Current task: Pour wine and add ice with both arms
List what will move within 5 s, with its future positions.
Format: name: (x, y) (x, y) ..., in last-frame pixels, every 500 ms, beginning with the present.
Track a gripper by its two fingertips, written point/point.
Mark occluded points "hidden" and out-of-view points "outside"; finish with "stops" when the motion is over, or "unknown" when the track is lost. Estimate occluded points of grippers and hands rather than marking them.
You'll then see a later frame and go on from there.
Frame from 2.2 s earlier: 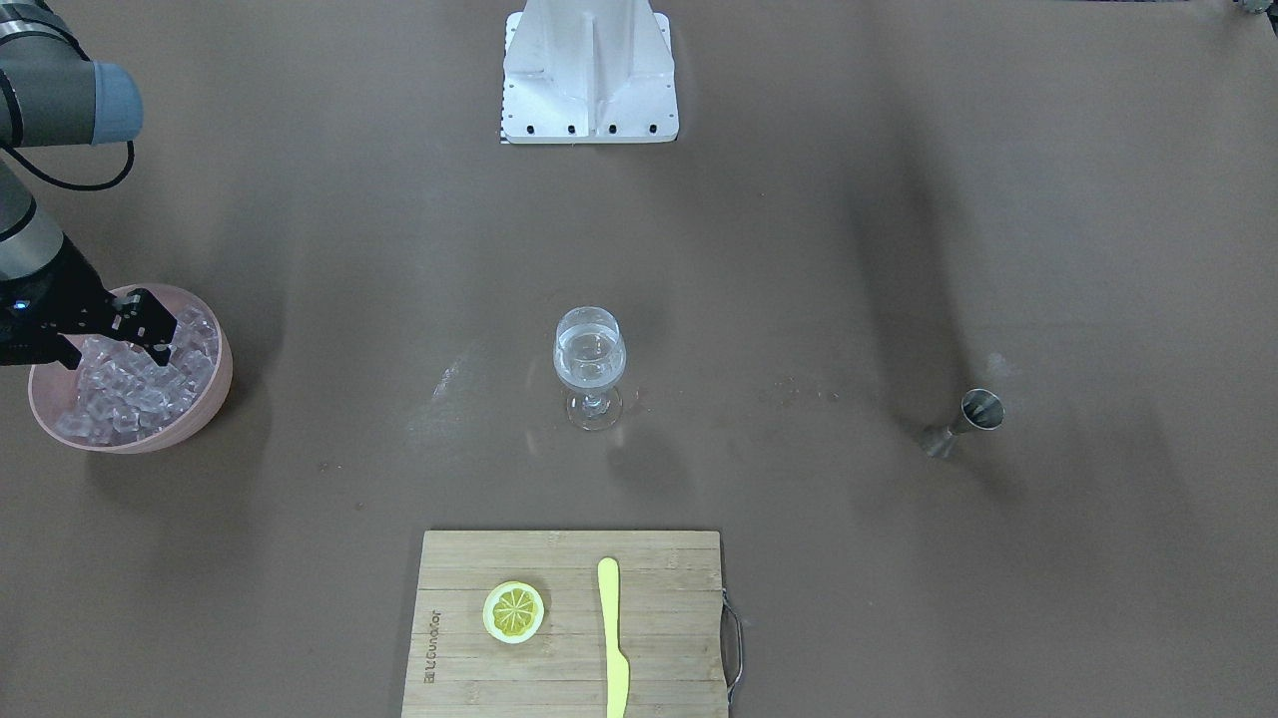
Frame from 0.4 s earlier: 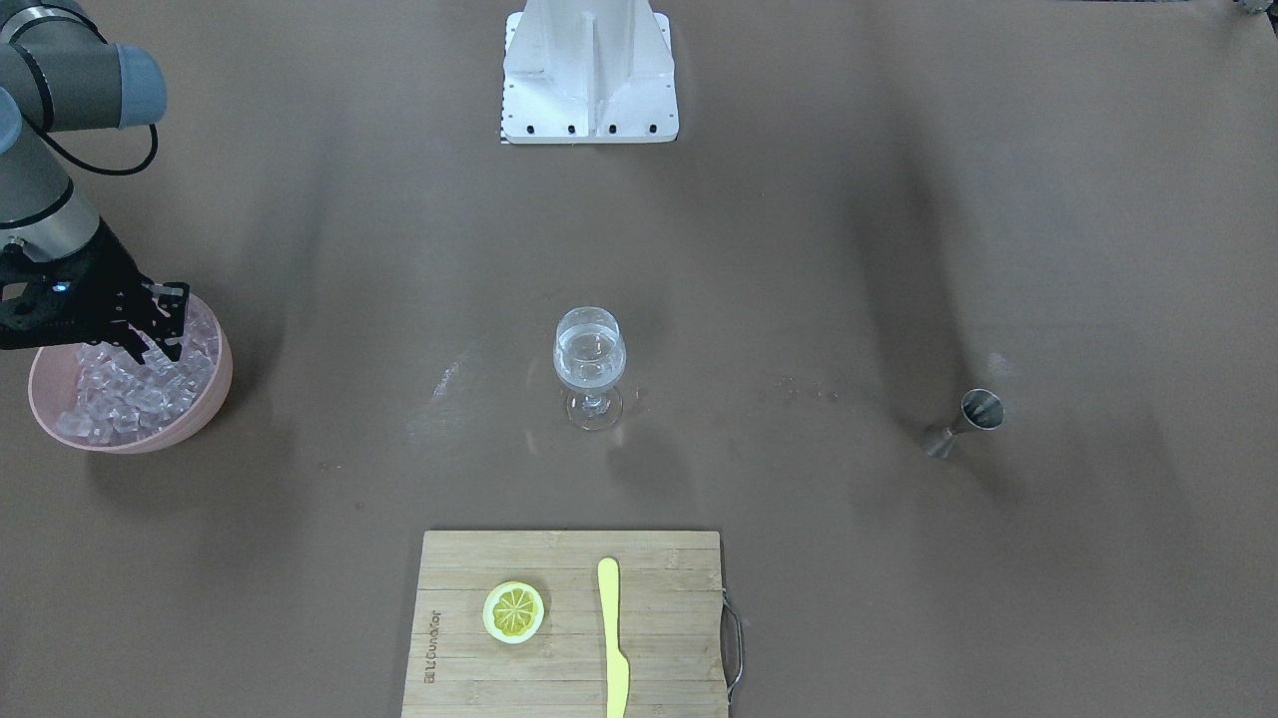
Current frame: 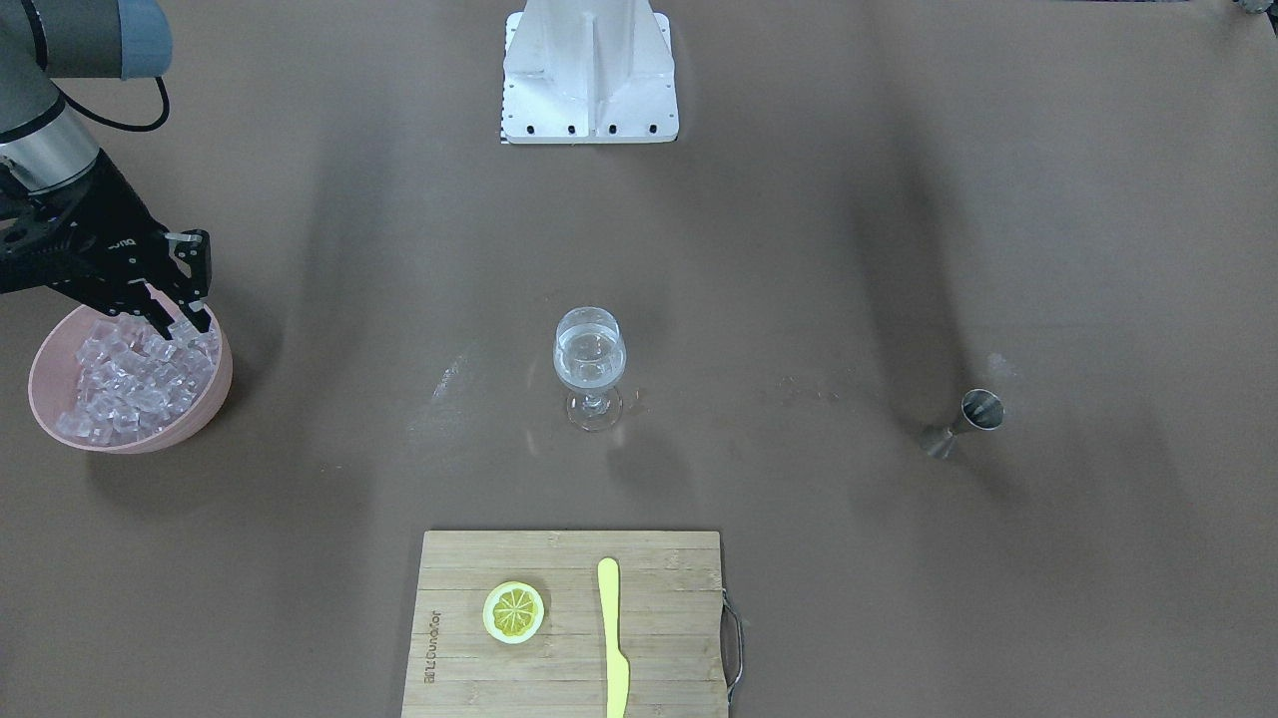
clear ice cube: (184, 331) (343, 307) (491, 286) (525, 299) (560, 311) (582, 324) (585, 337) (587, 351) stops
robot's right gripper: (217, 326)/(190, 332) (387, 301)/(362, 308) (536, 275)/(510, 279) (590, 301)/(563, 301) (595, 312)/(568, 310) (602, 325)/(575, 323) (601, 326)/(574, 323) (620, 320)/(556, 314) (609, 311)/(527, 308) (438, 303)/(344, 312) (189, 332)/(87, 344)

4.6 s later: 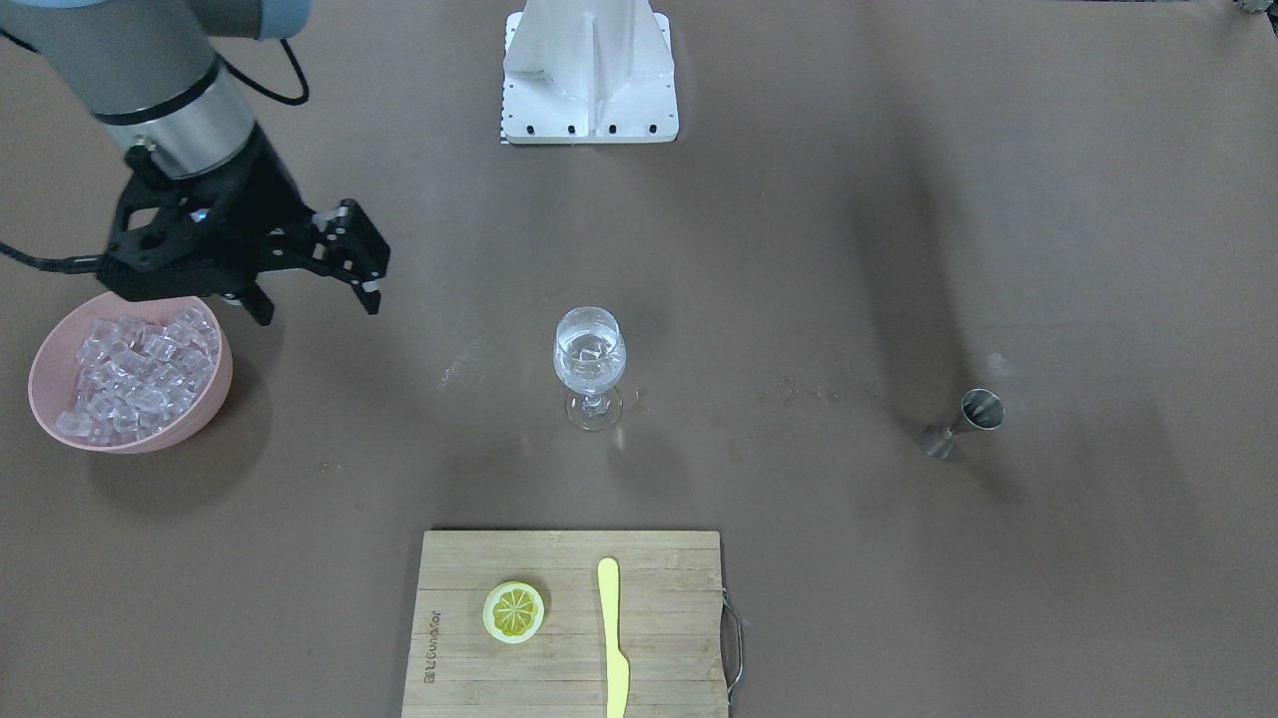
robot's right gripper: (381, 306)/(286, 316) (122, 337)/(20, 345) outside outside outside outside outside outside outside stops

